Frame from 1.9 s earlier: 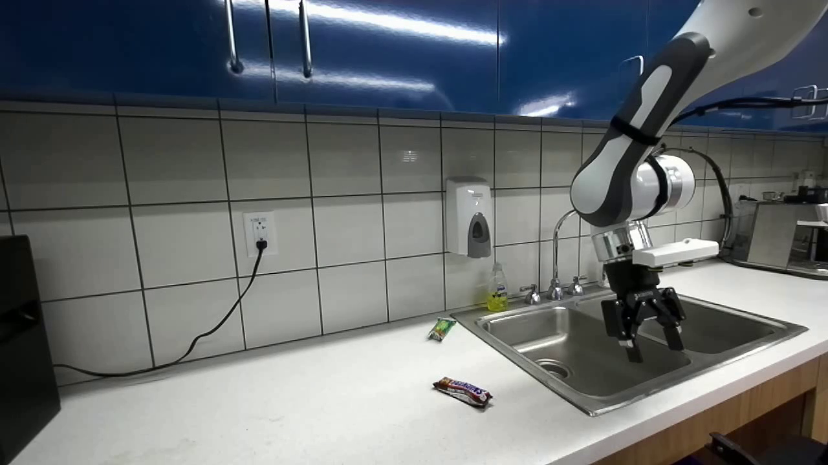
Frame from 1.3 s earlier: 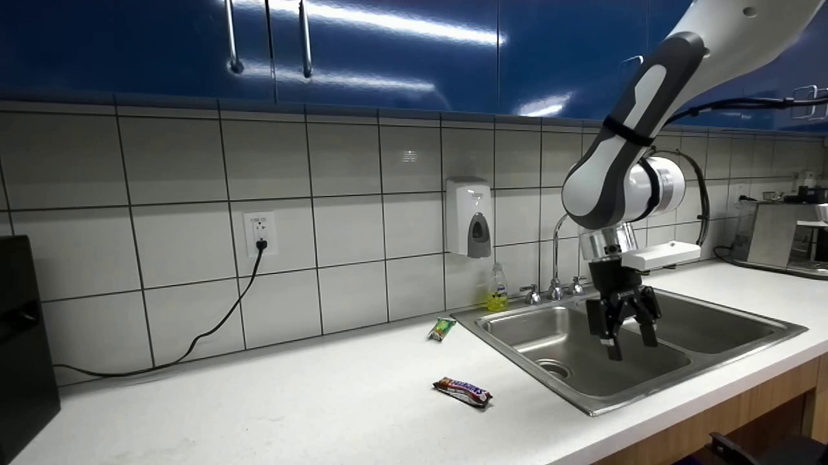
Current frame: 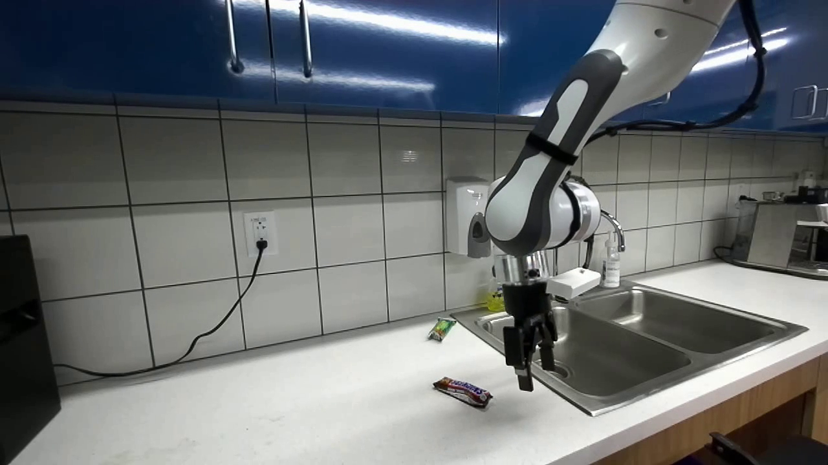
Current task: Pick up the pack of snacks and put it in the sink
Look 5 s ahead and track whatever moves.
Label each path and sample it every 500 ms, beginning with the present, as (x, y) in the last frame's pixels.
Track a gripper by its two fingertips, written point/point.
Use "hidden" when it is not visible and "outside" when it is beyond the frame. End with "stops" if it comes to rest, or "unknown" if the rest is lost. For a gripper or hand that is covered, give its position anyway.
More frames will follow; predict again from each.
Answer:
brown Snickers snack pack: (463, 393) (463, 393) (463, 393) (463, 393) (463, 393) (463, 393) (464, 391) (467, 388) (467, 382) (469, 367) (497, 347)
gripper: (546, 369)/(529, 389) (503, 375)/(485, 393) (480, 376)/(459, 392) (474, 378)/(453, 393) (475, 376)/(453, 391) (478, 381)/(457, 396) (477, 388)/(463, 398) (474, 391)/(470, 394) (472, 387)/(469, 389) (471, 369)/(468, 371) (496, 351)/(492, 353)

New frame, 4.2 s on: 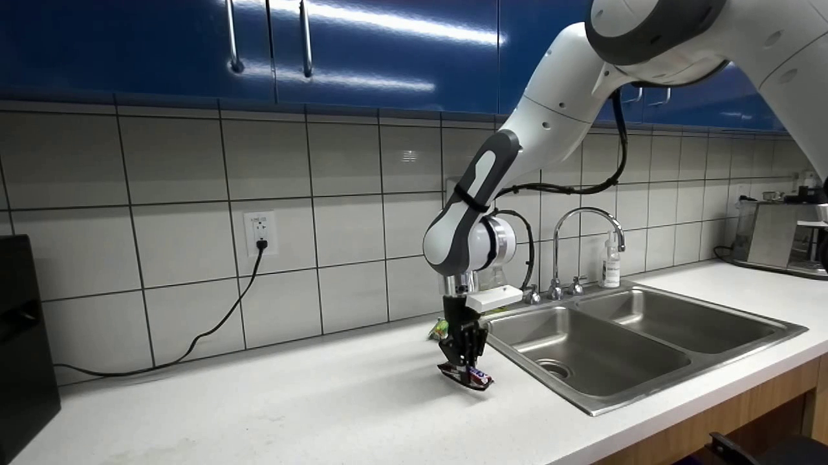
brown Snickers snack pack: (466, 376) (474, 360) (512, 339) (555, 331) (574, 339) (581, 351) (583, 367) (581, 377) stops
gripper: (471, 380)/(467, 382) (477, 364)/(473, 366) (515, 343)/(511, 344) (560, 336)/(555, 337) (583, 343)/(578, 344) (586, 356)/(581, 357) (588, 374)/(583, 374) (587, 385)/(582, 386) (590, 382)/(573, 382) (592, 368)/(562, 369) (589, 355)/(559, 357)

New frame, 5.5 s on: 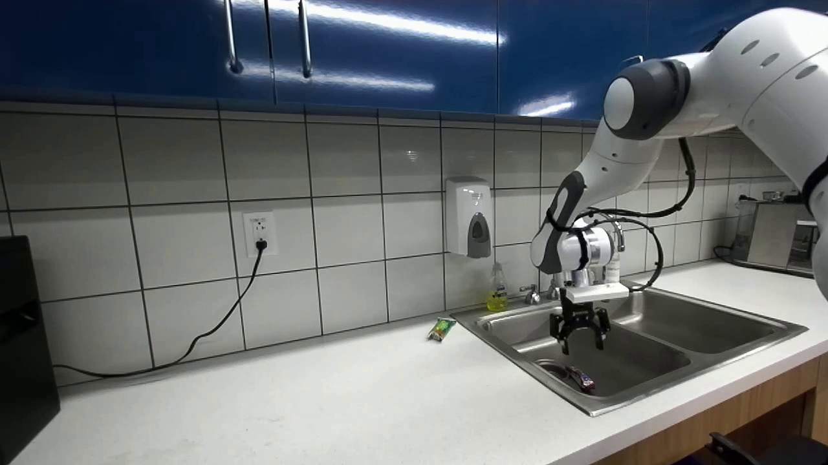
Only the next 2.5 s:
gripper: (599, 349)/(569, 355) (614, 357)/(585, 366) (635, 358)/(605, 370) (656, 356)/(624, 369) (664, 354)/(631, 366) (660, 345)/(627, 356)

